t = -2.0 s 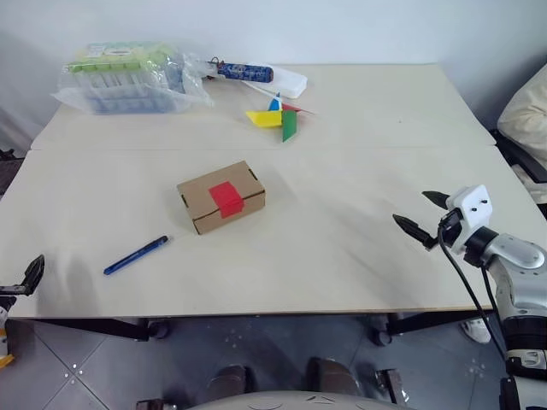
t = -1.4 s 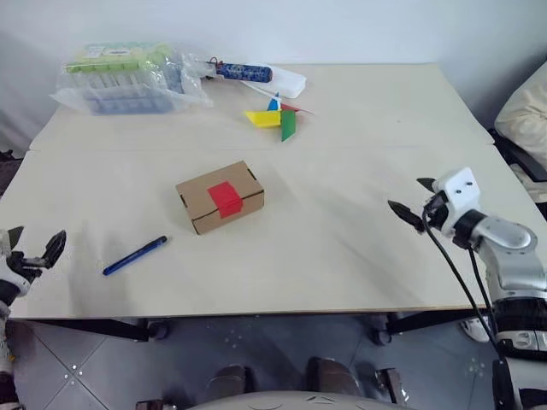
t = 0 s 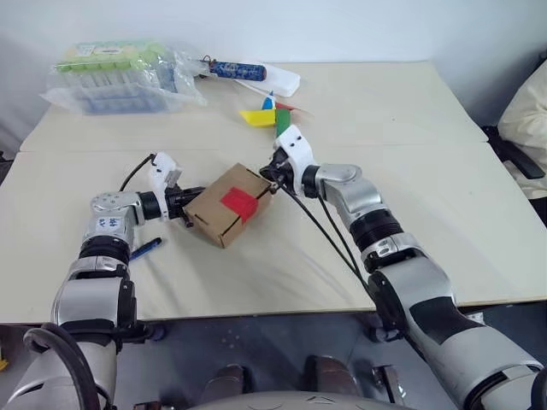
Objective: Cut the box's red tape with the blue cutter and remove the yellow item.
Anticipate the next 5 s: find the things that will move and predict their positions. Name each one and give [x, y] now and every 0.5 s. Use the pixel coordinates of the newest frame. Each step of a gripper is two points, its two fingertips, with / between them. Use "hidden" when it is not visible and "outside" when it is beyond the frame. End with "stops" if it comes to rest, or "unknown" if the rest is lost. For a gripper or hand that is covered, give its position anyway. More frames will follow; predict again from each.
cardboard box with red tape: [228, 205] [240, 211] [245, 214] [251, 210] [276, 206] [282, 205] [285, 204] [291, 205] [299, 213] [305, 216] [308, 219]
left gripper: [215, 189]/[217, 193] [217, 186]/[218, 189] [224, 185]/[226, 188] [229, 194]/[230, 198] [253, 214]/[254, 217] [246, 187]/[247, 190] [252, 176]/[254, 179] [259, 181]/[260, 184] [265, 188]/[266, 192] [268, 196]/[269, 199] [273, 194]/[274, 198]
right gripper: [257, 173]/[260, 170] [287, 155]/[290, 153] [307, 197]/[309, 195] [278, 195]/[280, 192] [285, 173]/[287, 171] [310, 210]/[312, 207] [320, 230]/[323, 227] [314, 226]/[316, 223] [325, 232]/[327, 229] [333, 237]/[335, 234] [334, 243]/[336, 239]

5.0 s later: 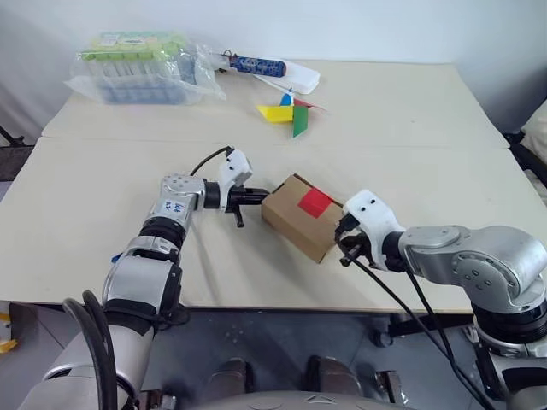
blue cutter: [138, 251] [138, 251] [138, 251] [138, 251] [138, 251] [138, 251] [144, 254] [151, 258] [187, 271] [220, 282] [222, 290]
left gripper: [273, 194]/[274, 198] [256, 184]/[256, 188] [182, 178]/[197, 195] [136, 209]/[157, 232] [123, 232]/[141, 256] [126, 239]/[135, 257] [131, 251]/[137, 263] [137, 264]/[138, 270] [174, 271]/[174, 279] [207, 276]/[206, 286] [208, 285]/[207, 295]
right gripper: [334, 243]/[336, 239] [376, 249]/[378, 246] [372, 224]/[385, 197] [355, 214]/[367, 174] [339, 220]/[348, 179] [339, 230]/[347, 186] [341, 226]/[348, 182] [342, 220]/[350, 177] [307, 244]/[312, 217] [267, 274]/[268, 271] [260, 288]/[260, 283]

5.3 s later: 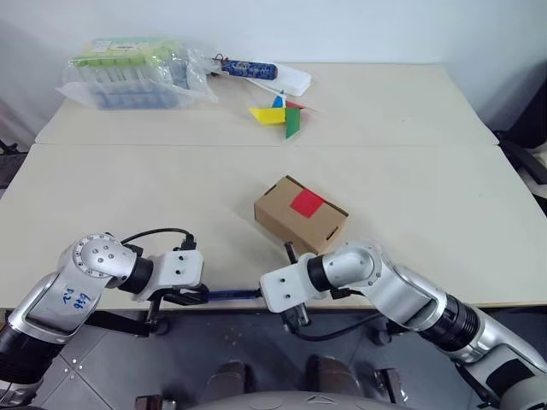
blue cutter: [223, 295] [223, 295] [223, 294] [222, 293] [223, 293] [222, 293] [223, 294] [223, 294] [222, 295] [219, 288] [215, 277]
left gripper: [209, 290]/[208, 301] [209, 290]/[207, 300] [208, 290]/[207, 300] [208, 290]/[207, 299] [209, 290]/[208, 299] [209, 290]/[208, 299] [209, 290]/[208, 299] [208, 291]/[207, 300] [208, 291]/[207, 301] [206, 285]/[205, 294] [202, 275]/[201, 284]
right gripper: [256, 296]/[256, 290] [249, 296]/[249, 291] [244, 295]/[244, 289] [238, 293]/[238, 287] [240, 296]/[240, 290] [240, 299]/[240, 293] [242, 297]/[242, 292] [246, 296]/[246, 290] [240, 295]/[240, 289] [241, 285]/[241, 277] [251, 269]/[251, 257]

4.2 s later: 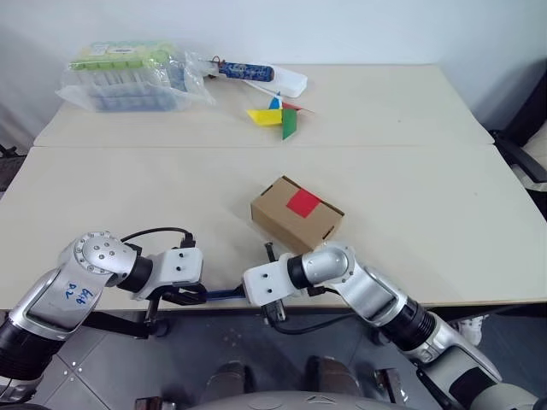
blue cutter: [221, 295] [217, 284] [213, 273] [204, 242] [201, 192] [214, 168] [216, 169] [219, 169] [235, 164] [271, 153] [306, 141]
left gripper: [208, 291]/[207, 301] [204, 281]/[203, 290] [200, 271]/[200, 280] [192, 240]/[192, 249] [191, 190]/[193, 199] [208, 164]/[211, 175] [211, 164]/[214, 176] [213, 165]/[217, 176] [210, 162]/[216, 176] [200, 155]/[213, 177] [190, 148]/[209, 178]
right gripper: [235, 294]/[235, 289] [245, 278]/[245, 269] [255, 263]/[255, 249] [268, 230]/[273, 203] [269, 168]/[288, 143] [237, 156]/[254, 144] [237, 159]/[248, 150] [237, 163]/[242, 156] [251, 160]/[254, 155] [283, 152]/[285, 147] [314, 143]/[316, 138]

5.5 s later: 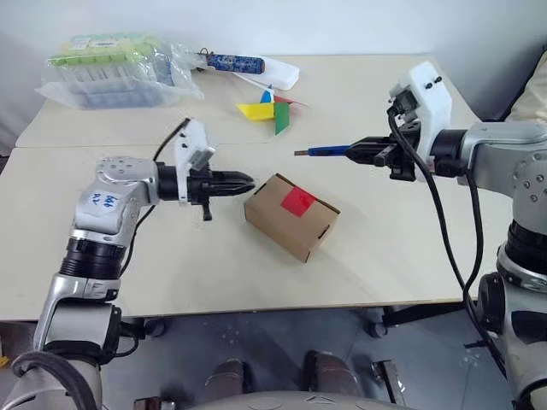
blue cutter: [341, 150] [336, 160] [328, 168] [330, 169] [328, 163] [328, 175] [333, 174] [335, 176] [339, 176] [335, 183] [341, 185]
left gripper: [254, 179]/[255, 185] [273, 200]/[273, 203] [276, 200]/[276, 203] [279, 200]/[279, 203] [279, 200]/[279, 203] [279, 200]/[279, 203] [279, 200]/[279, 203] [279, 201]/[279, 204] [279, 201]/[279, 204] [279, 202]/[279, 205] [284, 202]/[284, 206]
right gripper: [344, 153]/[346, 149] [339, 163]/[341, 159] [330, 171]/[332, 167] [333, 171]/[335, 167] [332, 166]/[334, 162] [334, 177]/[335, 172] [339, 176]/[341, 172] [342, 179]/[344, 174] [347, 178]/[349, 173] [342, 185]/[344, 181] [344, 186]/[346, 182]

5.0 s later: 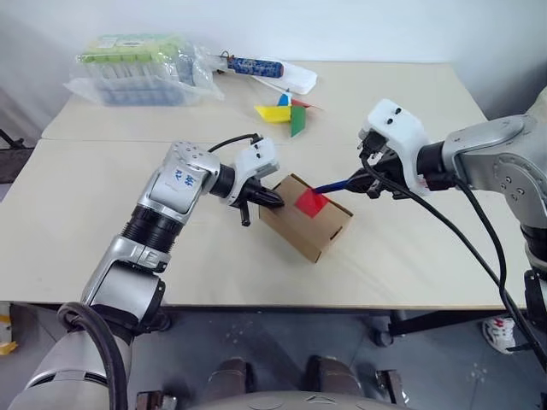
blue cutter: [341, 185] [355, 193] [381, 205] [406, 197] [425, 197] [403, 222] stops
left gripper: [284, 202]/[284, 206] [285, 202]/[285, 206] [285, 202]/[285, 206] [285, 203]/[285, 206] [285, 203]/[285, 207] [284, 203]/[283, 207] [283, 203]/[282, 207] [278, 198]/[277, 202] [238, 200]/[237, 203] [258, 212]/[257, 216] [279, 224]/[278, 228]
right gripper: [344, 186]/[346, 182] [359, 194]/[360, 190] [387, 205]/[388, 200] [411, 201]/[414, 196] [431, 207]/[435, 202] [405, 233]/[412, 230] [411, 234]/[450, 220] [388, 189]/[415, 169] [360, 184]/[362, 182] [348, 206]/[350, 203] [337, 227]/[338, 224]

